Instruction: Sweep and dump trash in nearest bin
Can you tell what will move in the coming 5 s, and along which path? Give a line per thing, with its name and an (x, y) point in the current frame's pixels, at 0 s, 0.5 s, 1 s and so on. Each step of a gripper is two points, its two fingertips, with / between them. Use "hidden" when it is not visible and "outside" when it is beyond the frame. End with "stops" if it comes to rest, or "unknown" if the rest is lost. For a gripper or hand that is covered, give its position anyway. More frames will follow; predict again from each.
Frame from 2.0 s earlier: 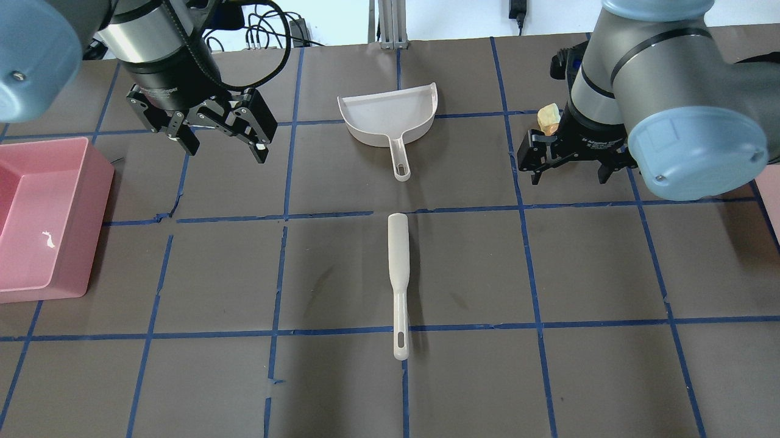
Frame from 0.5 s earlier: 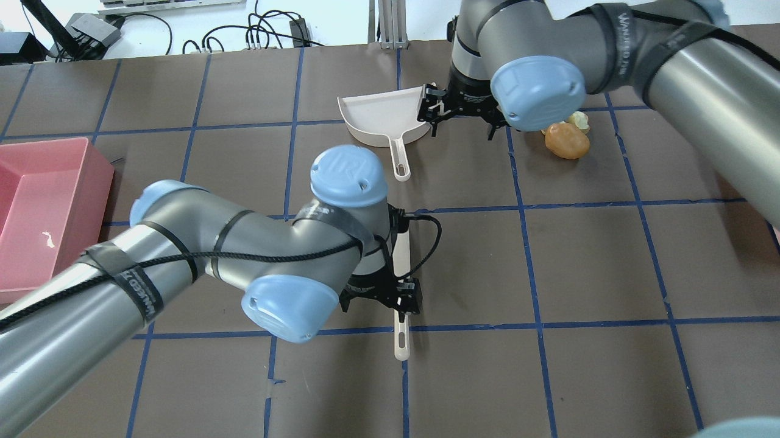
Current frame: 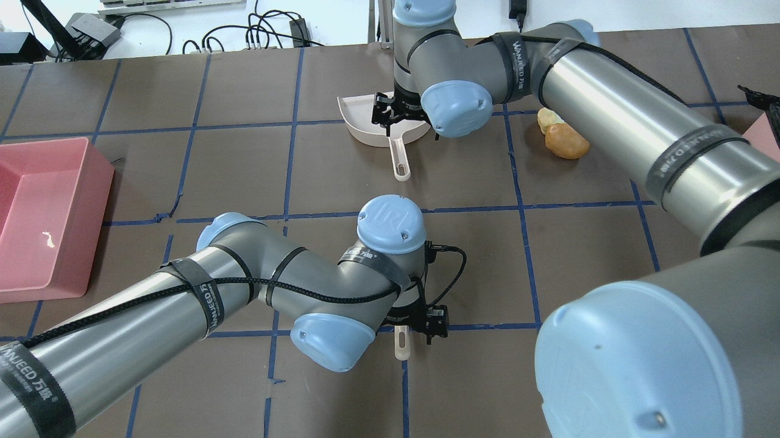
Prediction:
white dustpan: (390, 123) (390, 123) (390, 123) (400, 118) (427, 105) (471, 96) (565, 101) (633, 117) (657, 132) (681, 148) (668, 153)
white hand brush: (400, 282) (400, 282) (400, 282) (405, 281) (413, 272) (402, 244) (411, 191) (440, 149) (469, 135) (499, 121) (514, 132)
robot's left gripper: (379, 332)/(427, 339) (390, 333)/(422, 339) (391, 331)/(422, 336) (402, 332)/(413, 334) (401, 324)/(412, 326) (390, 296)/(402, 297) (410, 235)/(421, 233) (463, 181)/(472, 176) (501, 155)/(509, 149) (519, 155)/(527, 149) (531, 173)/(539, 168)
robot's right gripper: (387, 137)/(430, 141) (379, 149)/(419, 154) (381, 158)/(403, 161) (387, 155)/(401, 158) (427, 136)/(443, 138) (503, 125)/(521, 124) (631, 131)/(647, 124) (761, 151)/(771, 142) outside (775, 177)/(778, 166) (742, 178)/(745, 167)

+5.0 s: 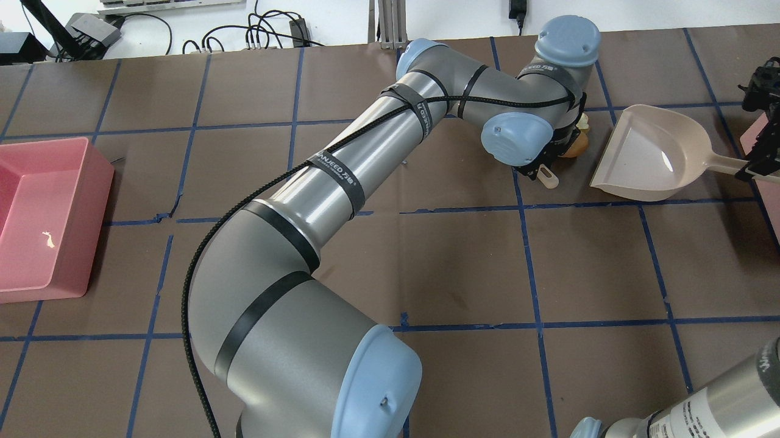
white dustpan: (668, 153) (651, 155) (645, 156) (643, 156) (641, 156) (641, 156) (641, 156) (641, 156) (642, 150) (664, 129) (722, 97)
white hand brush: (514, 133) (522, 137) (529, 139) (537, 142) (546, 145) (576, 153) (597, 166) (600, 173) (579, 161) (515, 169) (419, 229)
round brown bun: (567, 141) hidden hidden hidden hidden (602, 161) (626, 172) (632, 176) (631, 168) (651, 147) (707, 117)
yellowish bread chunk: hidden hidden hidden hidden hidden hidden hidden hidden hidden (662, 110) (733, 78)
pale food scrap: (576, 119) hidden hidden hidden hidden hidden hidden hidden hidden (667, 126) (734, 97)
robot's left gripper: (531, 173)/(539, 168) (537, 179)/(546, 176) (538, 183)/(547, 180) (541, 181)/(551, 180) (534, 189)/(544, 190) (537, 200)/(546, 203) (548, 205)/(556, 211) (550, 207)/(557, 214) (543, 196)/(549, 204) (469, 208)/(478, 214) (380, 285)/(391, 289)
robot's right gripper: (742, 178)/(745, 168) (718, 177)/(721, 166) (711, 179)/(714, 168) (708, 177)/(711, 167) (708, 177)/(711, 167) (709, 177)/(711, 166) (709, 176)/(711, 166) (708, 176)/(710, 166) (708, 174)/(711, 163) (716, 154)/(720, 143) outside

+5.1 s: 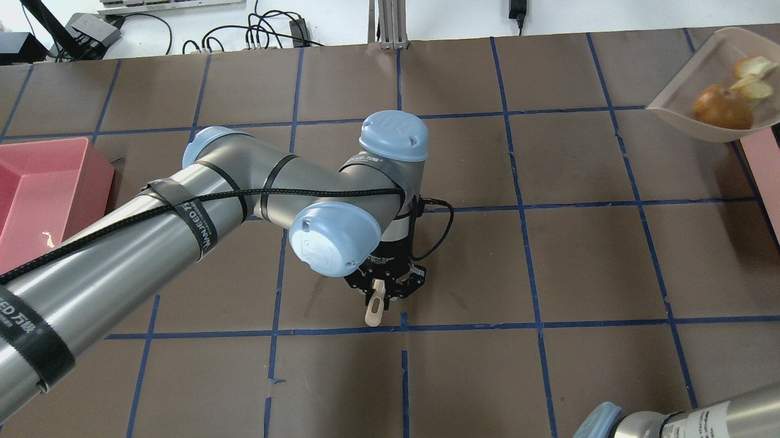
white hand brush: (392, 246) (391, 259) (395, 264) stops
robot's left gripper: (371, 299)/(383, 302) (378, 320)/(389, 321) (391, 315)/(402, 315) (392, 317)/(403, 317) (393, 319)/(404, 318) (395, 319)/(407, 319) (377, 316)/(424, 313) (373, 266)/(424, 264) (308, 175)/(360, 173) (259, 126)/(315, 127) (241, 127)/(299, 131)

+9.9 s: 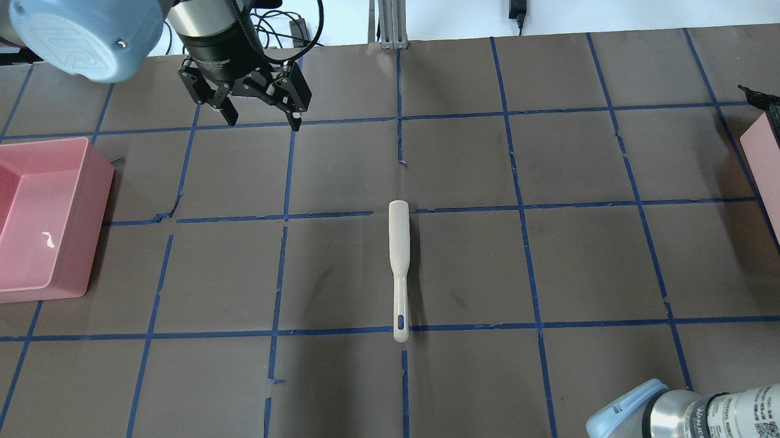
white dustpan: hidden hidden hidden (624, 96) (475, 79) (444, 99) (414, 120) (395, 131) stops
robot's right gripper: outside outside outside (637, 125)/(656, 126) (473, 112)/(489, 113) (406, 132)/(421, 133) (394, 160)/(409, 161) (394, 168)/(409, 168) (389, 169)/(404, 169) (379, 160)/(415, 161) (401, 122)/(446, 123)

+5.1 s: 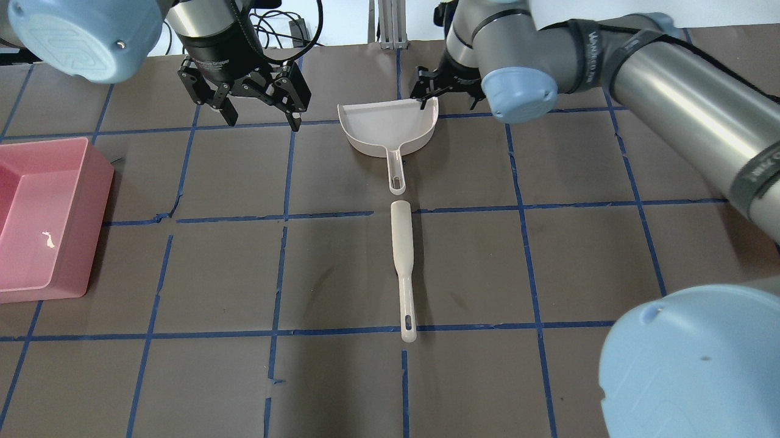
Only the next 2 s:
robot's right gripper: (426, 106)/(471, 106) (577, 81)/(627, 78) (727, 110)/(779, 106) (657, 91)/(717, 90) (555, 106)/(617, 105)

